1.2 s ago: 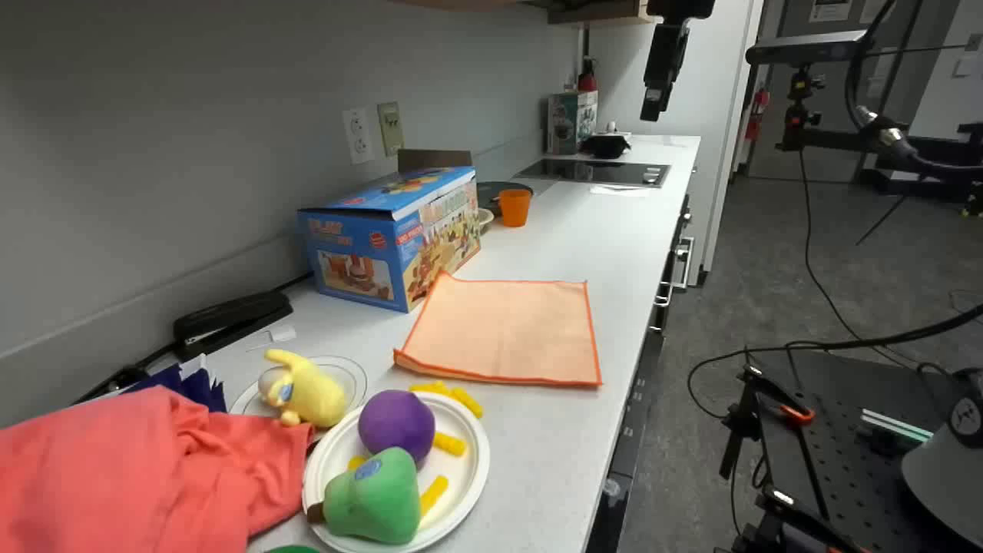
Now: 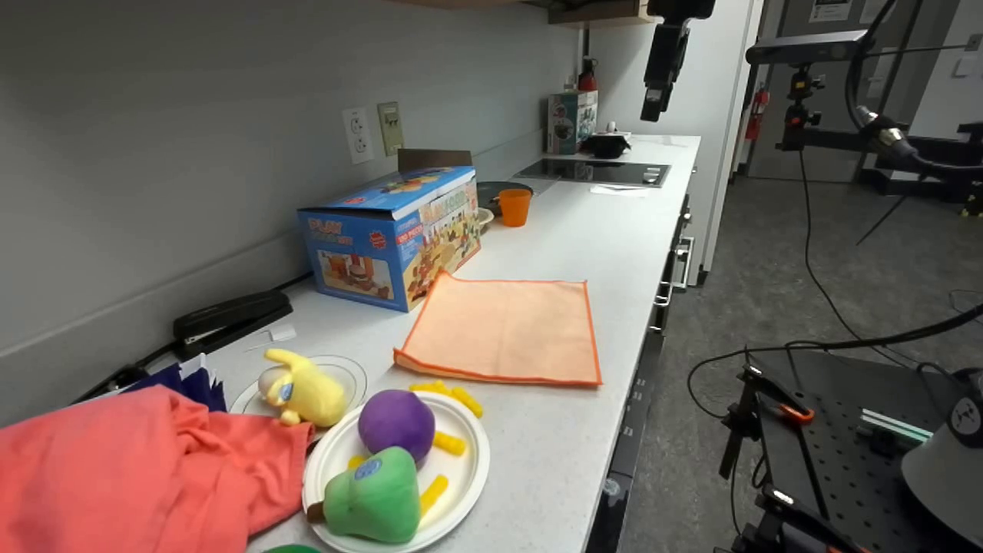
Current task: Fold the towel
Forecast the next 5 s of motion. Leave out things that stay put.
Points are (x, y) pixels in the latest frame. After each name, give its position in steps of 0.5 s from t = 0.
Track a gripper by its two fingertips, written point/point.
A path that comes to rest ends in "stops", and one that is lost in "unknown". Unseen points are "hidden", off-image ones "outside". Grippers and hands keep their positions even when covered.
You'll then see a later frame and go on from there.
gripper: (658, 109)/(649, 120) (616, 119)/(603, 129) (539, 189)/(526, 201) (526, 205)/(514, 220) (528, 216)/(513, 232) (498, 246)/(484, 268) (476, 283)/(465, 313) (472, 281)/(461, 312) (447, 296)/(425, 325) (426, 331)/(397, 363) (412, 341)/(393, 361)

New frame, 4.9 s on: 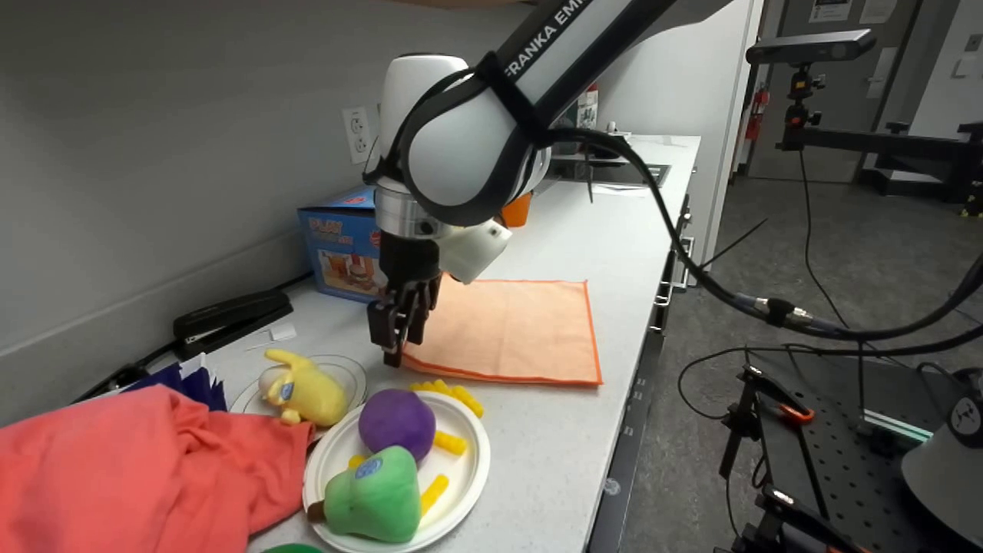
orange towel: (504, 330) (507, 330) (510, 329) (523, 323) (538, 318) stops
gripper: (414, 341)/(392, 363) (405, 341)/(403, 343) (416, 322)/(415, 323) (473, 272)/(472, 272) (559, 259)/(558, 260) (589, 249)/(588, 249) (592, 242)/(568, 245) (586, 244)/(545, 251) (570, 276)/(528, 287) (548, 289)/(505, 303) (537, 295)/(494, 310)

